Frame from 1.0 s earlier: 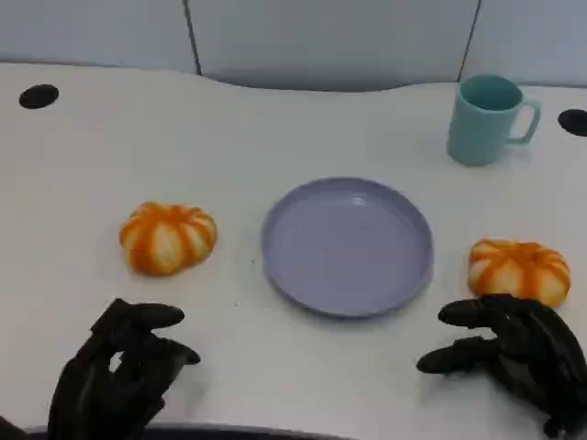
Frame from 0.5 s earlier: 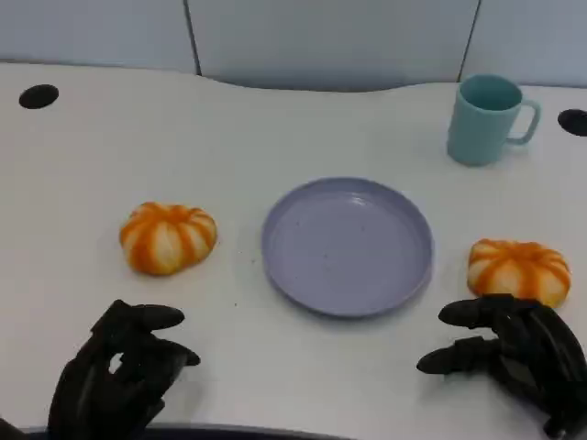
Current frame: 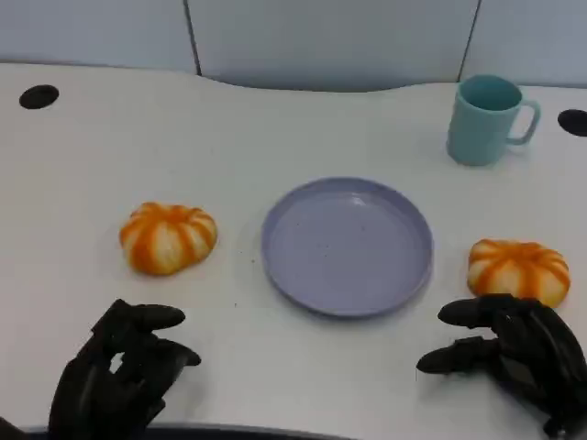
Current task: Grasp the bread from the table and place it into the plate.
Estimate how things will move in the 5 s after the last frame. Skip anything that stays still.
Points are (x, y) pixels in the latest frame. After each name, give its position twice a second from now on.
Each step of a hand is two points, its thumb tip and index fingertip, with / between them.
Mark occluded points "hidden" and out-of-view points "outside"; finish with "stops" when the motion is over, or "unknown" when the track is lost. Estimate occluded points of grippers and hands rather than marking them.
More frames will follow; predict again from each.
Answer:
orange-striped bread bun: (168, 238) (168, 238) (168, 238) (168, 238) (168, 238) (168, 238) (168, 240) (169, 241) (170, 241) (169, 237) (176, 220)
left black robot hand: (197, 359)/(182, 316) (190, 340)/(187, 293) (181, 303)/(192, 228) (181, 285)/(192, 206) (185, 271)/(189, 195) (188, 257)/(187, 184) (183, 262)/(187, 197) (179, 266)/(188, 209) (175, 269)/(187, 219) (176, 263)/(183, 217) (183, 245)/(187, 203)
right black robot hand: (419, 365)/(440, 315) (418, 365)/(439, 315) (415, 366)/(436, 316) (415, 369)/(436, 319) (416, 372)/(437, 322) (416, 376)/(438, 325) (419, 381)/(442, 330) (422, 386)/(446, 335) (424, 390)/(449, 339) stops

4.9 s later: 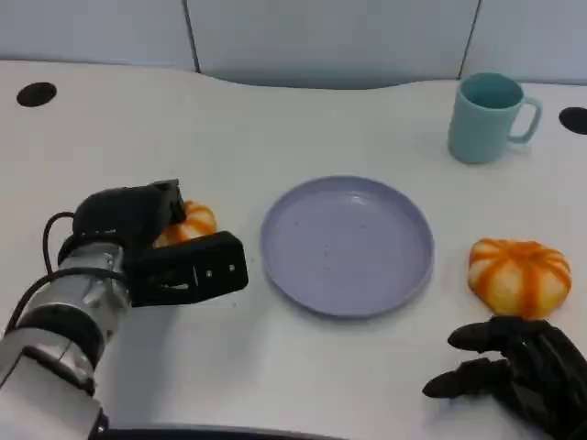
orange-striped bread bun: (169, 234) (205, 163) (295, 159) (338, 208) (337, 242) (342, 252) stops
left black robot hand: (176, 258)/(180, 216) (211, 190)/(215, 149) (295, 192)/(304, 148) (327, 238)/(347, 192) (324, 267)/(348, 224) (327, 259)/(361, 202) (308, 234)/(331, 158) (267, 229)/(279, 142) (195, 252)/(196, 170) (204, 306)/(178, 248) (202, 352)/(183, 300)
right black robot hand: (426, 390)/(450, 340) (421, 388)/(444, 338) (421, 390)/(443, 341) (421, 390)/(444, 340) (417, 393)/(441, 343) (415, 394)/(439, 343) (414, 391)/(438, 341) (411, 389)/(434, 338) (405, 386)/(428, 335) (404, 385)/(425, 335) (403, 387)/(422, 336)

